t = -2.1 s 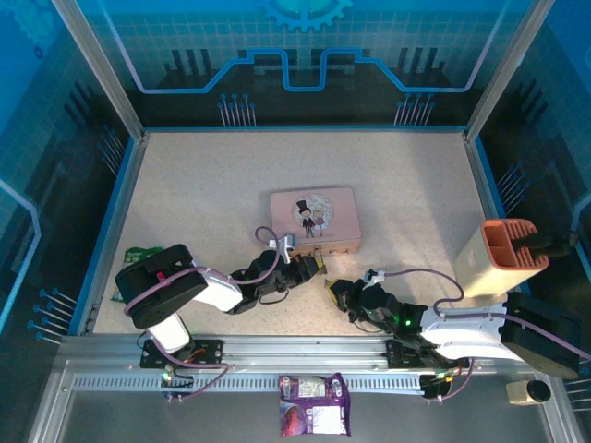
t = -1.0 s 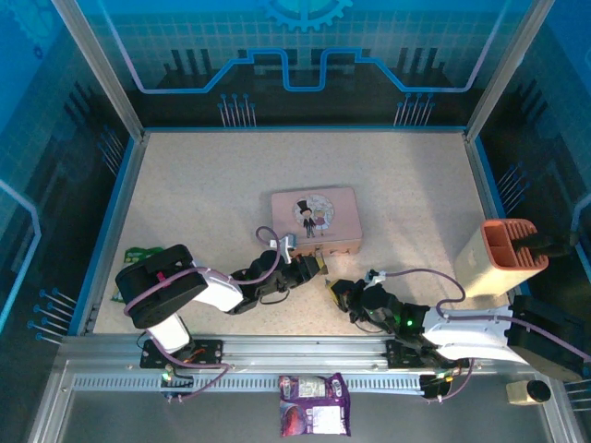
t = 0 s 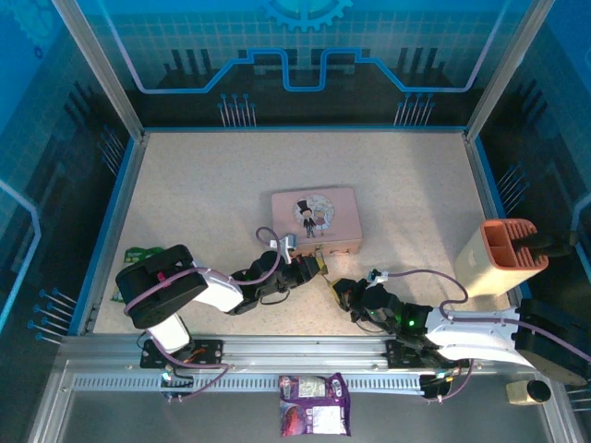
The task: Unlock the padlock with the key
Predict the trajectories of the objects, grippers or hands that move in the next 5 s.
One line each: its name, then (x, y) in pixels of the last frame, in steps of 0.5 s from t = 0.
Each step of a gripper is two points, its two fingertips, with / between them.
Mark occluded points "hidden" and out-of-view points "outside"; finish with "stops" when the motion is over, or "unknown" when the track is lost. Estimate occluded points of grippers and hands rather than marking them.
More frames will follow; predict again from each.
small metal key: (329, 282) (331, 284) (340, 276) (346, 273) (342, 270) (335, 266) (328, 263) (323, 265) (327, 260) (341, 255) (341, 257)
robot's left gripper: (321, 263)/(322, 263) (321, 264)/(322, 264) (316, 266)/(317, 266) (316, 267)/(318, 266) (304, 269)/(316, 267) (318, 264)/(323, 274) (327, 266)/(329, 278) (327, 263)/(329, 272) (327, 262)/(327, 263) (335, 248)/(335, 249) (339, 254)/(339, 254)
robot's right gripper: (333, 284)/(333, 284) (334, 285)/(334, 285) (341, 277)/(341, 277) (350, 272)/(350, 272) (348, 274)/(349, 274) (341, 261)/(341, 262) (334, 260)/(335, 260) (329, 263)/(329, 263) (330, 260)/(335, 260) (349, 258)/(354, 265) (342, 258)/(344, 265)

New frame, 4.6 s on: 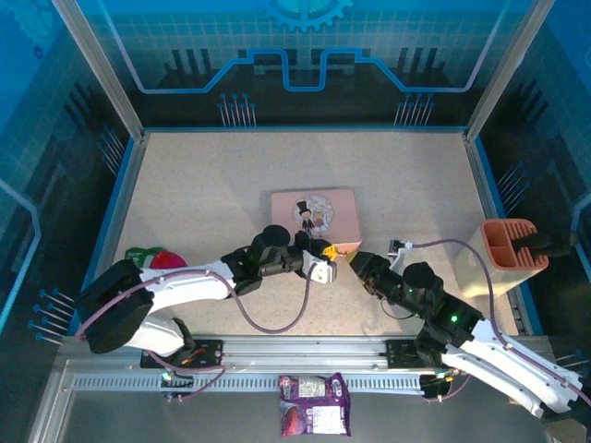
small metal key: (343, 255) (341, 258) (342, 257) (342, 256) (344, 257) (348, 258) (347, 260) (349, 260) (347, 264) (344, 270) (342, 275)
robot's left gripper: (336, 249)/(336, 250) (340, 254)/(340, 254) (343, 254)/(343, 254) (341, 253)/(341, 253) (341, 253)/(341, 253) (321, 242)/(325, 256) (294, 255)/(306, 258) (296, 278)/(312, 279) (311, 267)/(326, 269) (317, 266)/(323, 267) (322, 265)/(324, 265)
robot's right gripper: (348, 256)/(352, 264) (343, 257)/(344, 264) (344, 258)/(345, 261) (347, 258)/(347, 261) (346, 260)/(346, 260) (355, 258)/(355, 258) (352, 264)/(352, 264) (354, 264)/(355, 264) (354, 266)/(354, 266) (351, 269)/(351, 270) (346, 277)/(346, 278)

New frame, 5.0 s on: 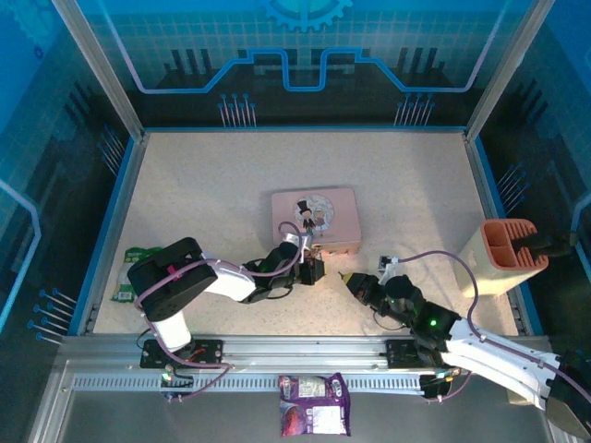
pink tin box: (316, 222) (316, 217) (312, 209) stops
brass padlock: (317, 264) (324, 257) (322, 248) (322, 244) stops
small metal key: (342, 275) (336, 270) (333, 265) (335, 264) (335, 263) (333, 261) stops
robot's left gripper: (322, 265)/(324, 265) (326, 258)/(328, 257) (324, 247)/(326, 245) (323, 241)/(324, 240) (324, 240)/(325, 238) (324, 240)/(325, 238) stops
robot's right gripper: (346, 277)/(346, 278) (341, 273)/(341, 273) (339, 267)/(339, 267) (342, 266)/(342, 266) (340, 264)/(340, 265) (338, 263)/(338, 263) stops

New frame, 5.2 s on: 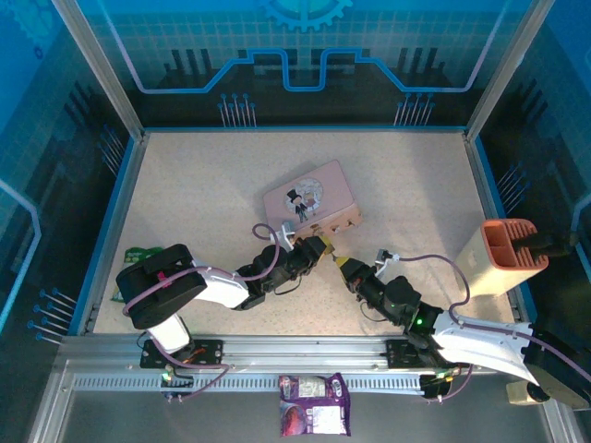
pink tin box: (313, 206) (313, 205) (313, 205) (314, 205) (315, 205) (316, 205) (317, 209) (312, 217) stops
brass padlock: (325, 244) (325, 243) (325, 243) (327, 243) (329, 243) (330, 242) (329, 245) (317, 249) (314, 251) (311, 253) (307, 256)
small metal key: (334, 258) (334, 258) (333, 258) (335, 257) (337, 255) (338, 253) (336, 253) (321, 259) (319, 262) (316, 265) (314, 269)
robot's left gripper: (328, 242)/(329, 241) (328, 242)/(329, 241) (328, 241)/(329, 240) (329, 241)/(330, 239) (332, 241)/(333, 240) (335, 242)/(336, 241) (335, 250)/(336, 248) (316, 246)/(318, 245) (311, 256)/(313, 255) stops
robot's right gripper: (339, 259)/(339, 260) (339, 259)/(339, 260) (338, 260)/(338, 260) (339, 259)/(339, 260) (342, 258)/(342, 258) (343, 254)/(343, 254) (341, 249)/(345, 259) (337, 273)/(352, 271) (317, 278)/(330, 265) (313, 277)/(323, 266) (315, 273)/(322, 265)

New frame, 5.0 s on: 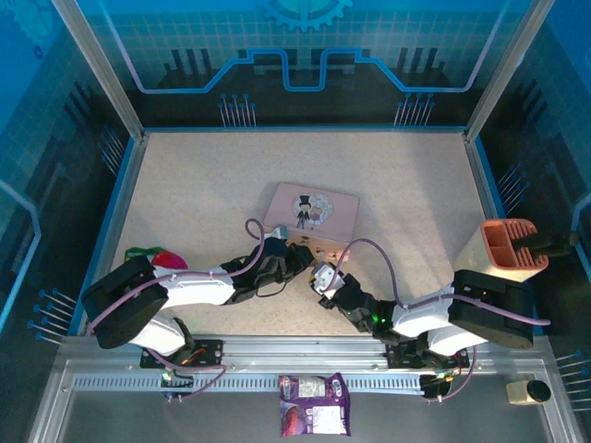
brass padlock: (307, 256) (307, 256) (309, 256) (313, 260) (314, 264) (314, 264) (314, 263) (320, 258) (321, 256) stops
small metal key: (314, 269) (314, 268) (316, 267) (320, 272) (320, 278) (319, 281) (319, 280) (323, 273) (324, 270) (324, 267) (324, 265)
robot's left gripper: (312, 256)/(313, 254) (311, 255)/(313, 254) (312, 256)/(314, 255) (316, 258)/(317, 257) (304, 261)/(314, 256) (272, 238)/(289, 232) (252, 216)/(271, 213) (275, 226)/(291, 225) (275, 232)/(292, 230) stops
robot's right gripper: (315, 273)/(322, 265) (314, 270)/(318, 266) (316, 268)/(318, 266) (319, 270)/(320, 270) (319, 281)/(319, 281) (319, 282)/(320, 282) (318, 280)/(318, 281) (320, 275)/(323, 276) (337, 267)/(350, 270) (331, 263)/(344, 264) (327, 264)/(340, 262)

